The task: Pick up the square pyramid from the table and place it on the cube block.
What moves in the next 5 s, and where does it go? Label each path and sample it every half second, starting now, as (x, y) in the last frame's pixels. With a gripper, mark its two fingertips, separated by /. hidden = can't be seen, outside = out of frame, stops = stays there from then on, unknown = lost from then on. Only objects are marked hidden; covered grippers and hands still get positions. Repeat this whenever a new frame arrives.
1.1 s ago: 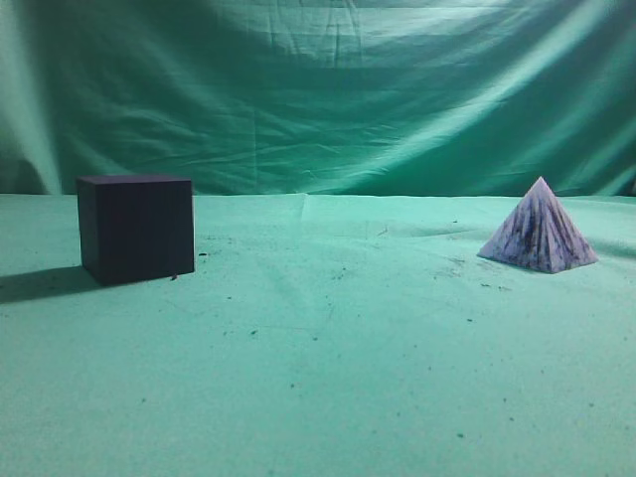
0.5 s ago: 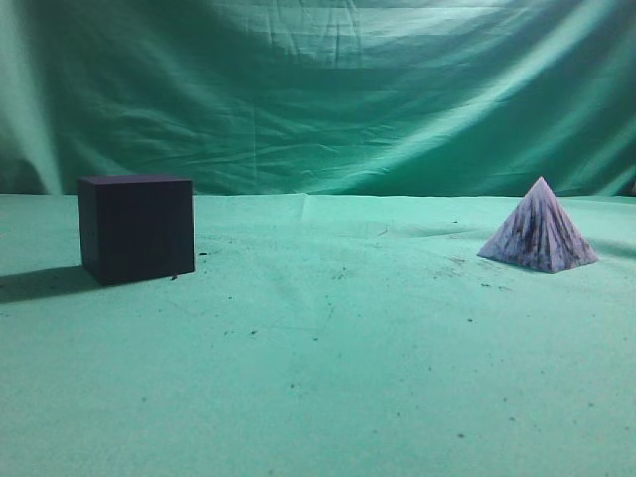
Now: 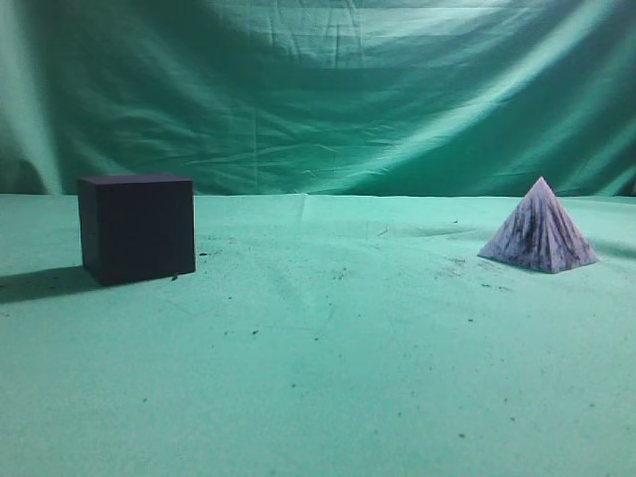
marbled square pyramid: (539, 235) (539, 235) (539, 235) (539, 235) (537, 235) (535, 235) (508, 150) (319, 28) (168, 91) (136, 128) (134, 142)
black robot gripper: outside outside outside (515, 144)/(618, 150) (515, 186)/(604, 184) (516, 260)/(579, 245) (491, 176)/(546, 163) outside (112, 134)/(181, 132) outside outside

